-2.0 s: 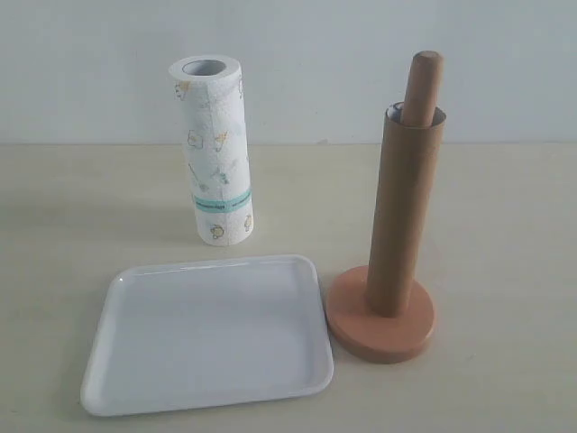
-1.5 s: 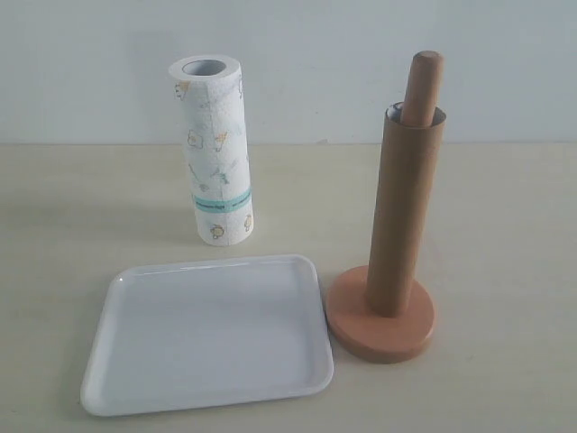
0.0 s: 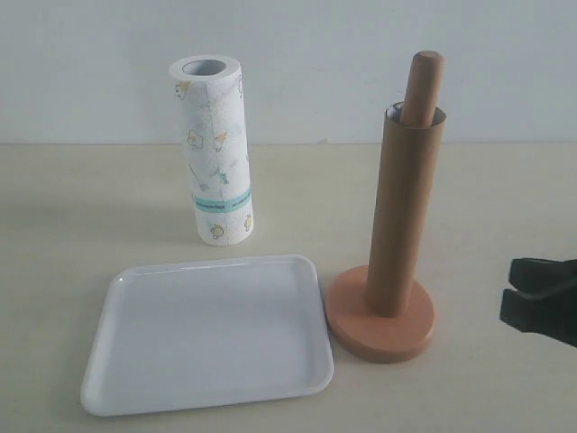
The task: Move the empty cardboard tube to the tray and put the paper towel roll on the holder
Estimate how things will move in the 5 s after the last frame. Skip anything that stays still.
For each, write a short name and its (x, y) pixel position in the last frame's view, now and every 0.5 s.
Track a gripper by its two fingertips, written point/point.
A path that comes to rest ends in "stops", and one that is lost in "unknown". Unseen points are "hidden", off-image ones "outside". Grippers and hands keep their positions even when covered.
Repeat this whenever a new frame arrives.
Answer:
brown cardboard tube: (403, 211) (403, 211) (403, 211) (401, 211) (394, 200) (406, 155) (469, 77) (473, 9) hidden (400, 36) hidden
robot's right gripper: (517, 271)/(518, 271) (486, 216)/(488, 215) (436, 209)/(513, 184) (369, 206)/(443, 184) (367, 218)/(411, 201) (379, 167)/(429, 148) (449, 53)/(514, 33) outside outside outside (242, 124)/(264, 41)

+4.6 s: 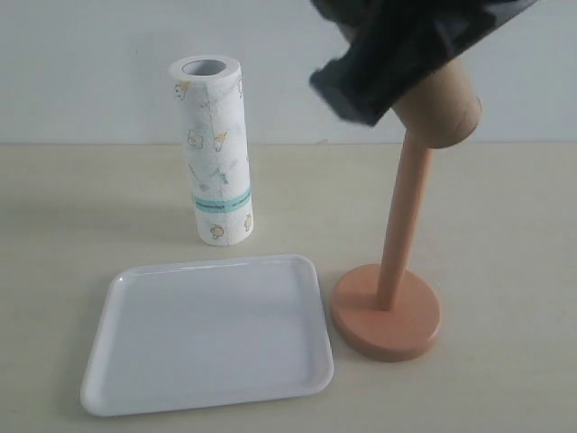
brown cardboard tube: (397, 54) hidden hidden hidden hidden (224, 318) (223, 300) (222, 278) stops
robot's right gripper: outside (218, 155)/(233, 76) (143, 241)/(145, 176) (163, 312)/(166, 258) (192, 340)/(196, 289) (197, 349)/(200, 297) (184, 340)/(192, 281) (167, 305)/(182, 243) (55, 154)/(55, 153) (80, 21)/(80, 20) (99, 159)/(99, 159)

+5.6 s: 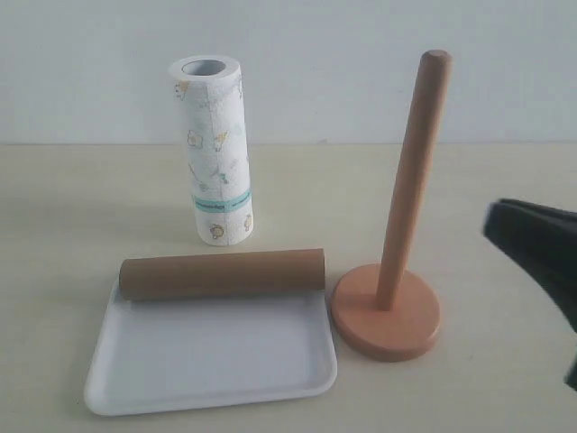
robot's left gripper: outside outside outside outside outside outside outside outside outside (16, 77)/(20, 77) (52, 104)/(69, 106)
robot's right gripper: (492, 216)/(492, 216) outside outside outside outside outside outside outside outside outside outside

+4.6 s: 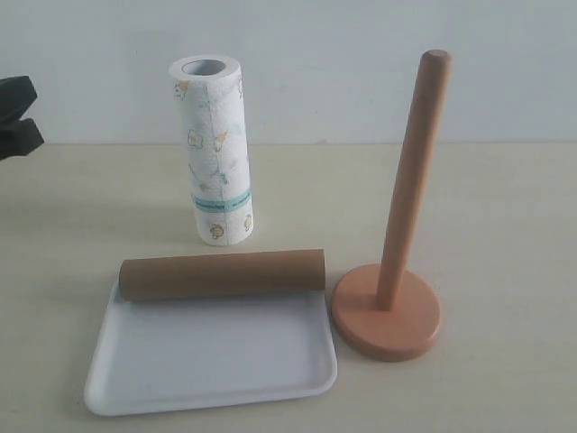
white patterned paper towel roll: (215, 150) (215, 150) (215, 150) (215, 150) (215, 150) (215, 150) (246, 105) (286, 49) (329, 5) (389, 8) (425, 11)
robot's left gripper: (25, 85)/(29, 85) (70, 108)/(99, 114) (103, 119)/(161, 141) (147, 135)/(197, 163) (174, 128)/(221, 160) (197, 124)/(243, 155) (203, 127)/(237, 143) outside outside outside outside

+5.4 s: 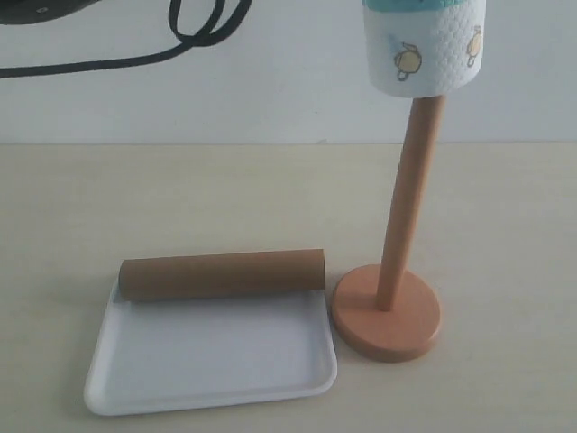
white patterned paper towel roll: (425, 14) (426, 45) (421, 96) (416, 147) (409, 172) (408, 202) (406, 218) stops
robot's left gripper: outside outside (411, 79)/(465, 111) (404, 132)/(451, 174) (397, 159)/(442, 200) (399, 176)/(442, 220) (397, 165)/(447, 212) (389, 127)/(444, 174) (379, 71)/(444, 115) (390, 75)/(398, 81) (361, 139)/(364, 142)

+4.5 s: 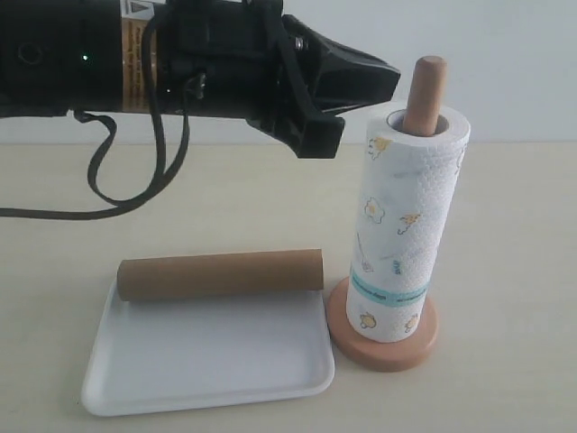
robot's left gripper: (389, 75)/(400, 84) (365, 135)/(368, 138) (269, 210)/(272, 214) (264, 215)/(267, 219) (226, 161)/(229, 165) (6, 144)/(8, 146) outside outside outside outside outside

